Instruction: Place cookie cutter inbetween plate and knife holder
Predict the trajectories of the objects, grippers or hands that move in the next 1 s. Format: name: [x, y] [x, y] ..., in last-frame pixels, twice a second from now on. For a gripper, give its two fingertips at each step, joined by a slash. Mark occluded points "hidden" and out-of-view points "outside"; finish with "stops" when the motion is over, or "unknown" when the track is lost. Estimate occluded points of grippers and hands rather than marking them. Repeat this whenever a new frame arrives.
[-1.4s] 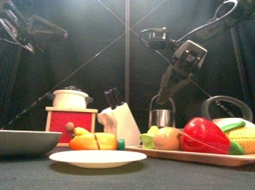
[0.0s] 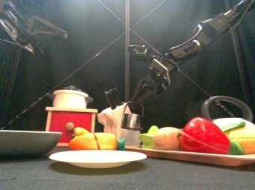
metal cookie cutter with handle: [133, 118] [128, 132] [124, 136]
right gripper: [133, 108]/[130, 106] [128, 117]/[126, 115] [129, 117]/[124, 113]

